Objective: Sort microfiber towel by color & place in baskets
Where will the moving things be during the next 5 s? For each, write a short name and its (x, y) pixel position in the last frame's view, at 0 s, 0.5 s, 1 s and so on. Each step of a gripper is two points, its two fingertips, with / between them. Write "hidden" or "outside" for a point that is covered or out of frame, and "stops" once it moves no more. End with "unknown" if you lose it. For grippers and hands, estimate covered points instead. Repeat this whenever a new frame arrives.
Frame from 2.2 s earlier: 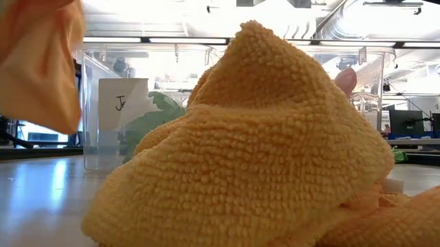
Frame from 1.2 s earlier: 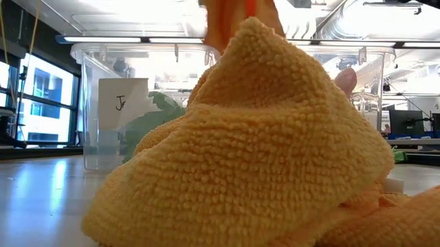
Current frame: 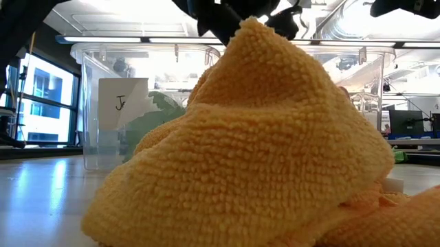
green microfiber towel: hidden hidden hidden hidden hidden hidden hidden hidden (364, 36) (233, 10) (170, 53)
robot's left gripper: (296, 94)/(296, 94) (291, 55)/(293, 52) (237, 15)/(238, 7) outside outside outside outside outside (124, 19)/(122, 11) outside (96, 16)/(91, 7)
robot's right gripper: (372, 16)/(372, 16) (372, 16)/(372, 16) outside outside outside outside outside outside outside outside outside

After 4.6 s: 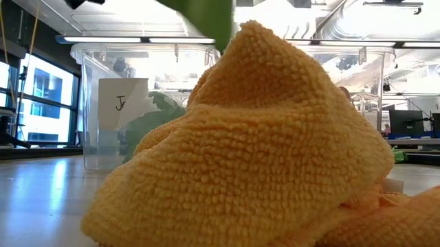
green microfiber towel: (201, 3) (162, 65) (157, 77) (152, 88) (148, 97) stops
robot's left gripper: (104, 1)/outside (95, 17)/(89, 7) (94, 12)/(88, 2) (94, 13)/(88, 3) (92, 12)/(86, 1) (92, 12)/(86, 2) (96, 15)/(91, 5) (107, 26)/(104, 18) (135, 27)/(136, 20) (167, 49)/(171, 44) (203, 73)/(208, 69)
robot's right gripper: outside outside (152, 58)/(152, 58) (151, 92)/(151, 92) (152, 67)/(159, 74) (188, 59)/(189, 59) (226, 32)/(226, 32) (275, 46)/(275, 46) (315, 67)/(315, 67) (319, 94)/(319, 94) (317, 94)/(317, 94)

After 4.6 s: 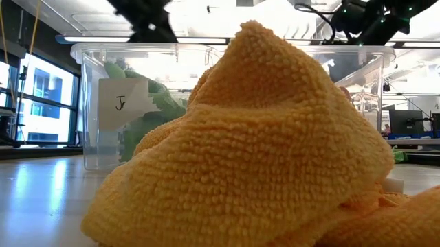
orange microfiber towel: hidden hidden hidden hidden hidden hidden hidden (212, 72) (246, 42) (279, 41) (309, 49)
robot's left gripper: (174, 52)/(179, 48) (206, 82)/(211, 79) (198, 116)/(205, 114) (196, 133)/(203, 131) (192, 133)/(199, 133) (195, 140)/(202, 139) (207, 122)/(207, 122) (207, 42)/(207, 42) outside outside outside
robot's right gripper: (321, 97)/(321, 97) (317, 94)/(317, 94) (319, 96)/(319, 96) (319, 96)/(319, 96) (319, 96)/(319, 96) (319, 96)/(319, 96) (319, 96)/(319, 96) (326, 100)/(326, 100) (329, 102)/(329, 102) (333, 102)/(333, 102) (336, 95)/(336, 95)

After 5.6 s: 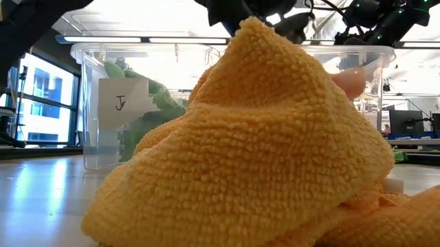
robot's left gripper: (295, 97)/(295, 97) (296, 96)/(299, 93) (285, 59)/(290, 53) (246, 24)/(248, 17) (175, 19)/(176, 11) (154, 10)/(155, 1) stops
robot's right gripper: (335, 93)/(335, 93) (335, 93)/(335, 93) (335, 93)/(335, 93) (339, 82)/(339, 82) (374, 66)/(374, 66) (364, 101)/(364, 101) (350, 130)/(356, 131) (349, 156)/(360, 155) (348, 156)/(349, 156) (342, 147)/(345, 147) (343, 166)/(355, 166)

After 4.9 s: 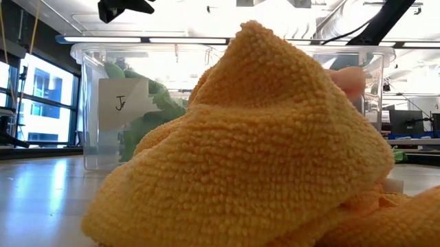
green microfiber towel: (378, 155) (377, 154) hidden hidden (186, 35) (159, 78) (150, 110) (150, 114) stops
robot's left gripper: (153, 10)/(154, 0) (153, 10)/(154, 0) (140, 31)/(140, 25) (125, 36)/(125, 30) (101, 24)/(99, 16) (79, 25)/(75, 15) (70, 19)/(64, 8) (66, 19)/(59, 7) (67, 20)/(60, 8) (68, 28)/(61, 17) outside
robot's right gripper: (342, 162)/(354, 162) (343, 155)/(344, 155) (326, 88)/(326, 88) outside outside (160, 31)/(160, 31) (159, 84)/(159, 84) (172, 95)/(174, 95) (194, 62)/(199, 66) (253, 34)/(253, 34) (325, 17)/(325, 18)

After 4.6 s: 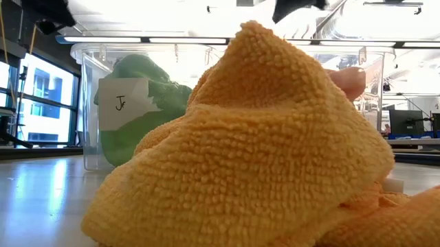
orange microfiber towel: (315, 95) (315, 95) (315, 95) (315, 95) (315, 95) hidden hidden hidden (315, 95) (313, 104) (310, 115)
orange microfiber towel: (256, 161) (256, 161) (256, 161) (256, 161) (263, 162) (268, 126) (275, 97) (281, 71) (287, 46) (291, 64) (294, 94)
robot's left gripper: (72, 24)/(65, 12) outside outside (214, 73)/(196, 66) (254, 105)/(248, 103) (275, 23)/(275, 23) outside outside outside (301, 44)/(301, 44) (291, 108)/(291, 108)
robot's right gripper: (269, 24)/(270, 24) (334, 21)/(334, 21) (383, 9)/(383, 9) (402, 4)/(402, 4) (403, 7)/(403, 7) (405, 7)/(405, 7) (417, 11)/(417, 11) (412, 11)/(412, 11) (398, 13)/(398, 13) (393, 13)/(393, 13) (392, 14)/(392, 14)

